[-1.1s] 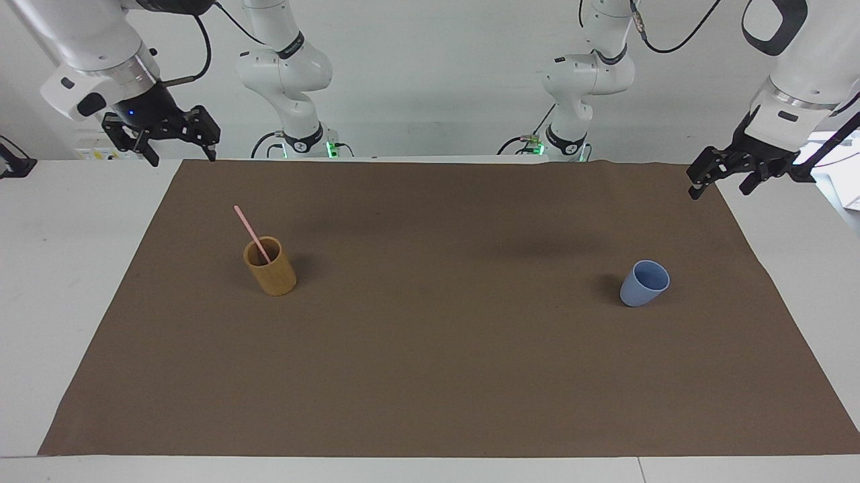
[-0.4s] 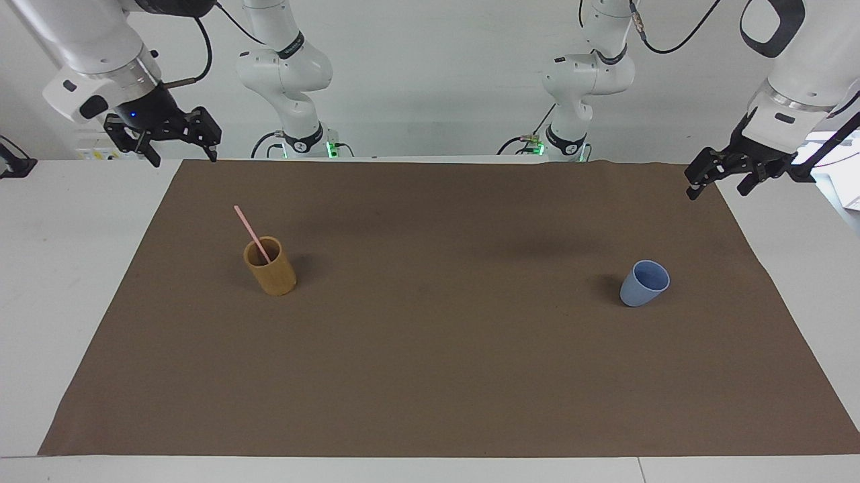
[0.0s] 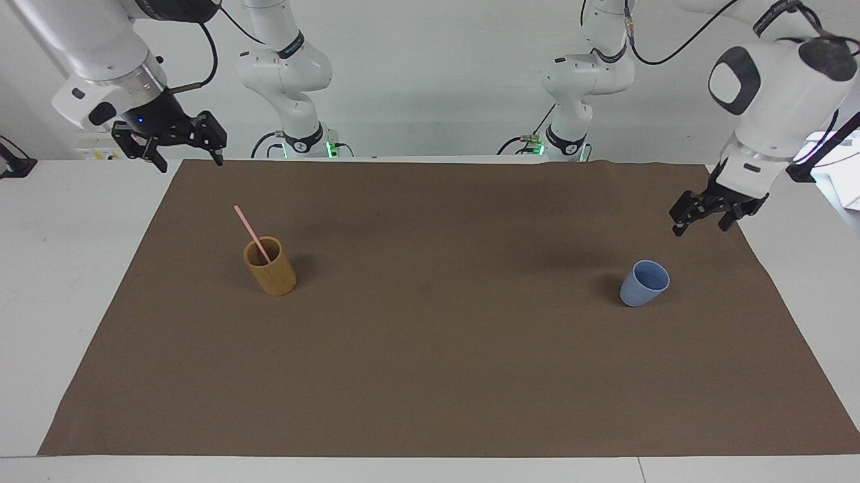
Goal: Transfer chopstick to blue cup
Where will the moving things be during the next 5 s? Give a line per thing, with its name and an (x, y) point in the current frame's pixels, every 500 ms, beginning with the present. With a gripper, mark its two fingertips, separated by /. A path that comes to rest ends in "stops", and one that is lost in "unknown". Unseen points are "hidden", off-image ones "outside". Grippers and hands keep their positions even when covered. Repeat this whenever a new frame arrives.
pink chopstick: (257, 243) (257, 243) (257, 243) (257, 243) (257, 238) (279, 219) (339, 187) (454, 197) (470, 219) (470, 213) (488, 249)
blue cup: (644, 283) (644, 283) (613, 285) (539, 279) (479, 261) stops
robot's left gripper: (680, 233)/(723, 227) (659, 277)/(693, 270) (658, 284)/(661, 283) (544, 278)/(546, 278) (486, 261)/(499, 258) (522, 243)/(560, 229) (674, 195)/(717, 182) (676, 183)/(720, 175) stops
robot's right gripper: (168, 169)/(219, 163) (204, 221)/(247, 204) (234, 235)/(265, 218) (242, 232)/(265, 219) (252, 227)/(255, 225) (230, 185)/(233, 183) (314, 154)/(318, 152) (463, 174)/(467, 173) (463, 189)/(466, 188) (462, 183)/(467, 182) (432, 199)/(466, 193)

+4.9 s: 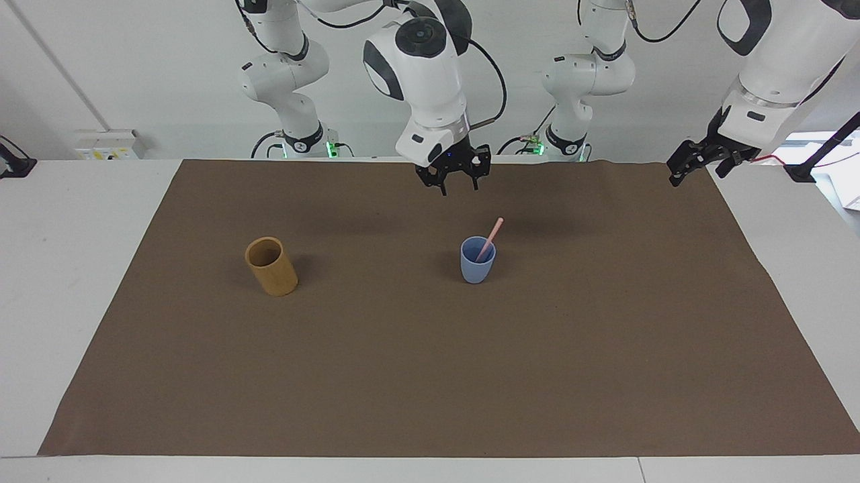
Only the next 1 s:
robot's right gripper: (446, 193)/(474, 187) (261, 214)/(310, 211) (159, 155)/(211, 157)

